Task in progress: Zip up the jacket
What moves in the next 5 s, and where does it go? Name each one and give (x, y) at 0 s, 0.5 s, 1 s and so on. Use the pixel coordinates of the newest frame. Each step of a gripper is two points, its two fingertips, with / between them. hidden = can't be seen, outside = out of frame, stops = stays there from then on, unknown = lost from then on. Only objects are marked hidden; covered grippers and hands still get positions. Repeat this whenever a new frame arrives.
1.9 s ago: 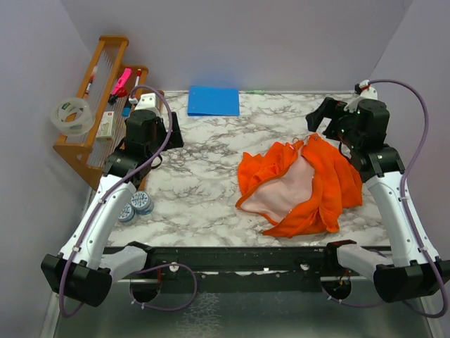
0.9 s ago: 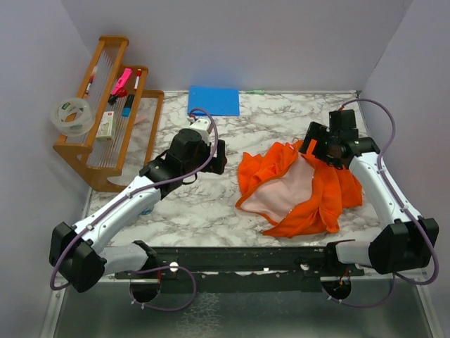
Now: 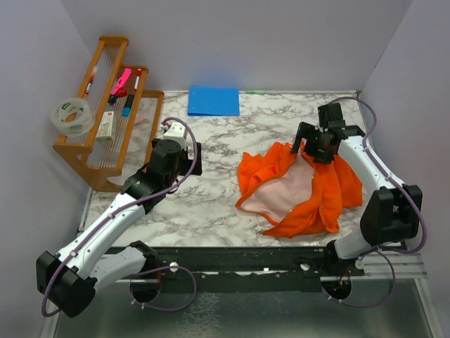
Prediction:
orange jacket: (300, 186) (300, 186) (300, 173) (287, 141) (284, 146) (283, 155) stops
robot's left gripper: (174, 155)/(200, 158) (174, 155)/(199, 158) (171, 154)/(197, 156) (171, 153)/(196, 155) (174, 154)/(199, 156) (204, 167)/(226, 170) (221, 166)/(242, 170) (226, 174)/(246, 179) (231, 181)/(250, 187) (238, 188)/(243, 190) (227, 168)/(227, 168)
robot's right gripper: (291, 153)/(313, 161) (295, 165)/(299, 166) (296, 132)/(297, 132) (269, 95)/(269, 95) (256, 102)/(257, 102) (289, 126)/(295, 127) (283, 123)/(306, 127) (257, 137)/(275, 143) (251, 138)/(271, 144) (263, 137)/(264, 137) (258, 115)/(259, 115)

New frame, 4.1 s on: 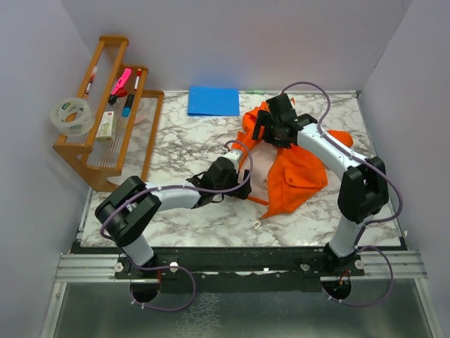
robot's left gripper: (231, 182)/(250, 189) (239, 188)/(241, 189) (225, 166)/(225, 166) (245, 196)/(245, 196) (235, 200)/(257, 211) (214, 185)/(236, 189) (204, 179)/(225, 180) (197, 175)/(218, 173) (206, 176)/(225, 176) (209, 177)/(227, 178) (211, 180)/(228, 181)
robot's right gripper: (253, 139)/(273, 144) (263, 136)/(263, 136) (259, 114)/(259, 114) (275, 148)/(275, 148) (279, 139)/(291, 145) (277, 141)/(296, 148) (287, 145)/(307, 152) (278, 162)/(295, 169) (260, 173)/(274, 178) (252, 176)/(264, 180) (249, 177)/(258, 179)

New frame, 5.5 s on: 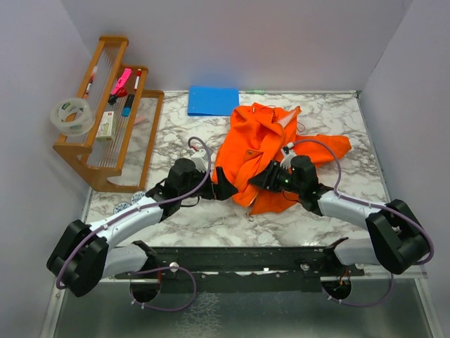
robot's left gripper: (221, 187)/(238, 190) (232, 188)/(250, 195) (233, 190)/(250, 198) (241, 196)/(255, 204) (249, 199)/(255, 202) (250, 199)/(256, 202) (249, 197)/(261, 203) (251, 200)/(259, 206) (251, 201)/(260, 208) (252, 202)/(258, 206) (255, 205)/(255, 205)

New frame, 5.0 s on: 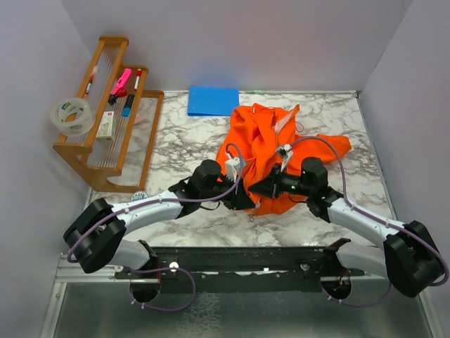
robot's left gripper: (255, 205)/(255, 205) (249, 205)/(256, 211) (249, 204)/(257, 210) (249, 201)/(258, 206) (249, 201)/(257, 206) (251, 203)/(254, 204) (252, 202)/(252, 202) (238, 192)/(238, 192) (235, 195)/(235, 195) (240, 202)/(240, 202) (244, 204)/(244, 204)
robot's right gripper: (249, 188)/(249, 188) (249, 188)/(249, 188) (249, 188)/(249, 188) (248, 186)/(249, 186) (249, 184)/(249, 184) (249, 184)/(249, 183) (252, 183)/(255, 182) (265, 197)/(274, 198) (259, 215)/(270, 218) (254, 203)/(265, 206) (260, 202)/(263, 203)

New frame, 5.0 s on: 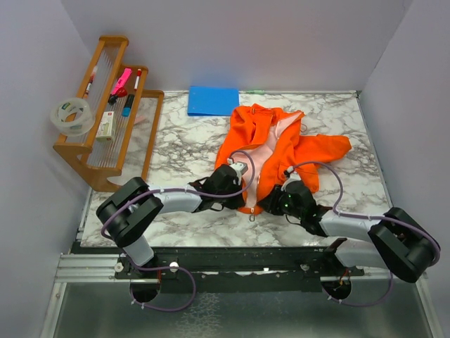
robot's left gripper: (244, 204)/(244, 204) (249, 200)/(249, 200) (246, 203)/(246, 203) (246, 205)/(246, 205) (246, 205)/(246, 205) (246, 204)/(246, 204) (247, 205)/(247, 205) (247, 204)/(247, 204) (246, 203)/(246, 203) (253, 196)/(253, 196) (253, 191)/(253, 191)
robot's right gripper: (259, 202)/(262, 203) (271, 198)/(271, 198) (265, 204)/(268, 204) (262, 211)/(275, 212) (261, 216)/(274, 219) (260, 211)/(269, 215) (258, 208)/(266, 211) (266, 211)/(268, 212) (272, 209)/(272, 209) (266, 198)/(267, 198) (267, 194)/(267, 193)

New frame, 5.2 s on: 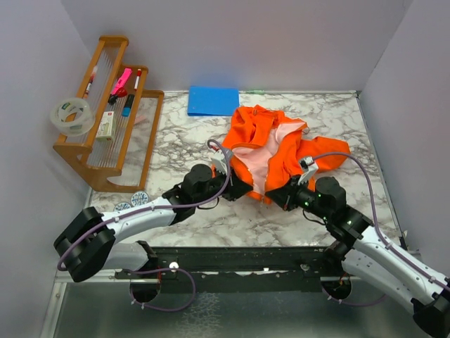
orange jacket: (276, 154) (274, 156) (272, 157) (271, 158) (270, 161) stops

